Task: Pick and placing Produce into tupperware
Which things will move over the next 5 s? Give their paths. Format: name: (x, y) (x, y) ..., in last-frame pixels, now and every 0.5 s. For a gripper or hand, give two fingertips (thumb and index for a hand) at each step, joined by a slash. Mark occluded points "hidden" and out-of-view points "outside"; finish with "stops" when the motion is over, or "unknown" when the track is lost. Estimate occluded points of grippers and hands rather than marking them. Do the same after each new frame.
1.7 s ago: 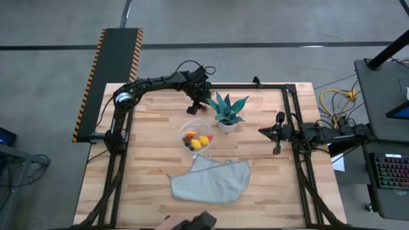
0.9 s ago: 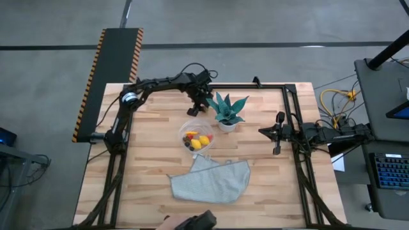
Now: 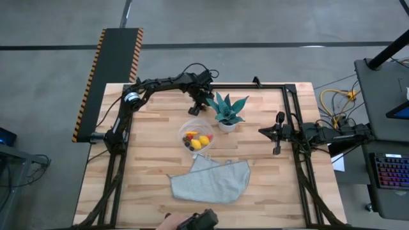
human hand: (181, 226)/(189, 218) (181, 226)/(189, 218) (181, 226)/(189, 218) (179, 226)/(188, 218) (173, 229)/(179, 225) outside outside outside outside outside outside
robot's left gripper: (208, 105)/(206, 109) (208, 105)/(207, 106) (207, 105)/(207, 105) (205, 102)/(205, 102) (201, 98)/(201, 98) (197, 100)/(197, 100) (199, 116)/(199, 116) (199, 124)/(199, 124) (200, 127)/(200, 127) stops

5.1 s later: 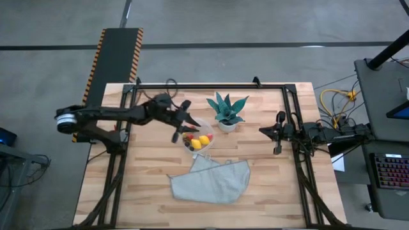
robot's left gripper: (200, 125)/(199, 128) (174, 123)/(174, 123) (157, 130)/(157, 130) (155, 130)/(155, 130) (157, 130)/(157, 130) (161, 133)/(161, 133) stops

